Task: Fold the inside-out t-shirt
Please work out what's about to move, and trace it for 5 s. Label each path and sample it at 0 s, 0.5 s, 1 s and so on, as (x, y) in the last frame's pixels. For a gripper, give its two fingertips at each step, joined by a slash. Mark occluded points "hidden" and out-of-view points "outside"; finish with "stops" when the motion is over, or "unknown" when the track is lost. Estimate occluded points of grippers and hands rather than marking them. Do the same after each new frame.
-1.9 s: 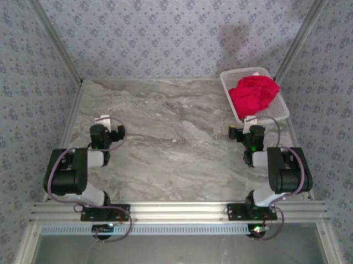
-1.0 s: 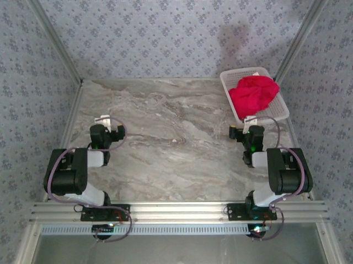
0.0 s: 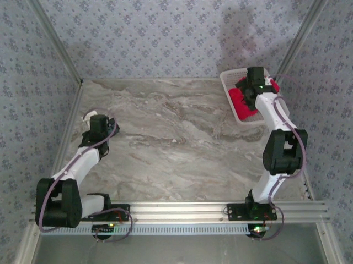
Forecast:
red t-shirt: (253, 95) (253, 94) (254, 92) (250, 83) (199, 75) (160, 150) (164, 148) (164, 149) (155, 129) (153, 113) (159, 119)
robot's left gripper: (93, 132)/(110, 123) (91, 133)/(108, 123) (96, 134)/(112, 125) (97, 135)/(114, 124) (100, 135)/(116, 125) (103, 135)/(117, 126) (144, 155)/(157, 153) (149, 169)/(152, 169) (130, 136)/(130, 136) (111, 104)/(111, 104) (118, 102)/(118, 102)
robot's right gripper: (242, 87)/(252, 103) (248, 102)/(249, 105) (255, 83)/(255, 83) (256, 43)/(256, 43) (196, 25)/(196, 25) (171, 87)/(171, 87) (190, 108)/(202, 112) (171, 141)/(179, 143) (191, 123)/(191, 123) (206, 105)/(207, 105) (211, 98)/(211, 98)

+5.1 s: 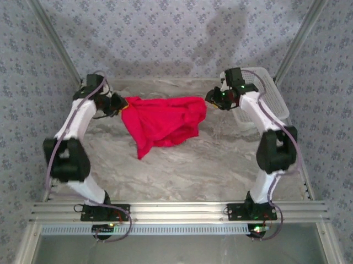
red t-shirt: (161, 121) (159, 122) (159, 121) (161, 121) (166, 128) (169, 129) (168, 121) (163, 118) (152, 115) (165, 142) (161, 144)
robot's left gripper: (124, 108)/(126, 106) (122, 133)/(132, 126) (133, 148)/(142, 142) (135, 126)/(135, 126) (125, 105)/(125, 105) (99, 112)/(99, 112) (91, 113)/(91, 113) (84, 99)/(84, 99) (43, 71)/(43, 71) (91, 105)/(92, 103) (103, 126)/(110, 116)
robot's right gripper: (207, 100)/(213, 104) (192, 124)/(202, 128) (172, 141)/(182, 144) (175, 138)/(175, 138) (205, 158)/(205, 158) (229, 127)/(229, 127) (235, 120)/(235, 120) (235, 107)/(235, 107) (256, 97)/(256, 98) (229, 97)/(233, 100) (201, 133)/(210, 136)

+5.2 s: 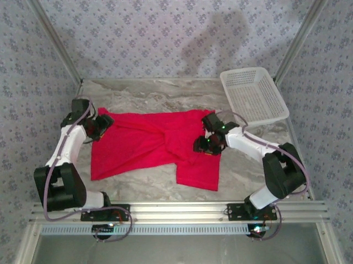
red t-shirt: (160, 145) (160, 145) (160, 144) (162, 140) (164, 136) (165, 134) (169, 128) (169, 131) (169, 126) (170, 121) (170, 121)
robot's left gripper: (103, 133)/(111, 123) (105, 138)/(113, 129) (105, 138)/(113, 129) (108, 134)/(114, 126) (121, 133)/(128, 125) (124, 137)/(131, 130) (165, 158)/(173, 153) (155, 127)/(161, 122) (137, 134)/(141, 129) (134, 135)/(139, 129) (145, 146)/(152, 143)
robot's right gripper: (196, 150)/(206, 152) (188, 158)/(196, 159) (187, 143)/(187, 143) (179, 65)/(181, 65) (187, 106)/(195, 110) (185, 140)/(193, 143) (178, 103)/(186, 106) (187, 115)/(195, 118) (185, 123)/(191, 125) (194, 127)/(201, 127) (198, 155)/(204, 154)

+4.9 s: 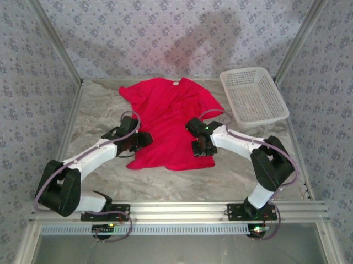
red t-shirt: (170, 121) (170, 121) (170, 121) (169, 119) (171, 117) (174, 116) (174, 115) (173, 115) (172, 113) (173, 110) (177, 111)
robot's left gripper: (144, 144)/(150, 140) (149, 149)/(155, 146) (162, 146)/(171, 147) (179, 147)/(189, 157) (174, 140)/(181, 146) (158, 136)/(159, 136) (174, 117)/(174, 117) (185, 132)/(185, 132) (185, 125)/(185, 125) (188, 106)/(188, 106) (179, 99)/(179, 99)
robot's right gripper: (199, 153)/(205, 153) (196, 157)/(201, 157) (197, 150)/(197, 150) (196, 144)/(196, 144) (203, 142)/(203, 142) (219, 136)/(219, 136) (223, 105)/(223, 105) (215, 119)/(219, 121) (180, 138)/(180, 138) (161, 101)/(172, 110) (165, 114)/(165, 114)

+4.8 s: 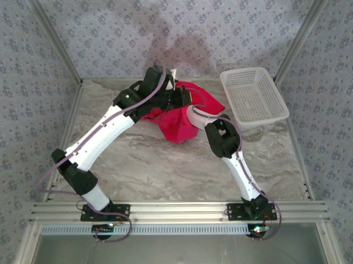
red t-shirt: (176, 107) (179, 116) (181, 122) (184, 124) (188, 112) (189, 120) (188, 128) (185, 130) (177, 132) (173, 133) (173, 132)
robot's left gripper: (190, 98)/(190, 98) (147, 92)/(147, 92) (130, 117)/(130, 117) (152, 108)/(152, 107) (148, 142)/(148, 141) (139, 122)/(151, 118) (170, 118)/(179, 114) (179, 111)/(179, 111) (150, 78)/(150, 78) (156, 137)/(156, 137) (157, 140)/(157, 140)
robot's right gripper: (158, 108)/(164, 113) (172, 120)/(172, 120) (187, 107)/(188, 108) (187, 98)/(187, 98) (201, 74)/(201, 74) (199, 89)/(199, 89) (195, 100)/(195, 100) (201, 102)/(201, 102) (211, 122)/(211, 122) (213, 139)/(217, 141) (187, 132)/(199, 133)

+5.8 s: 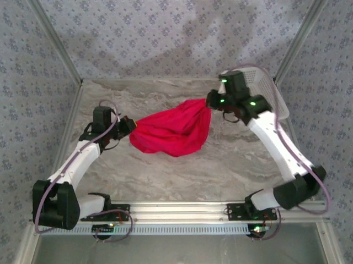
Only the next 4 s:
red t-shirt: (174, 130) (176, 135) (175, 136) (175, 136) (179, 136) (182, 135) stops
robot's left gripper: (136, 124)/(136, 124) (133, 130)/(133, 130) (129, 131)/(139, 126) (120, 146)/(128, 138) (123, 144)/(129, 138) (133, 144)/(139, 139) (140, 133)/(140, 133) (138, 127)/(143, 125) (140, 133)/(143, 132)
robot's right gripper: (208, 100)/(208, 100) (216, 115)/(216, 115) (203, 115)/(212, 119) (175, 142)/(182, 143) (202, 117)/(202, 117) (216, 122)/(216, 122) stops

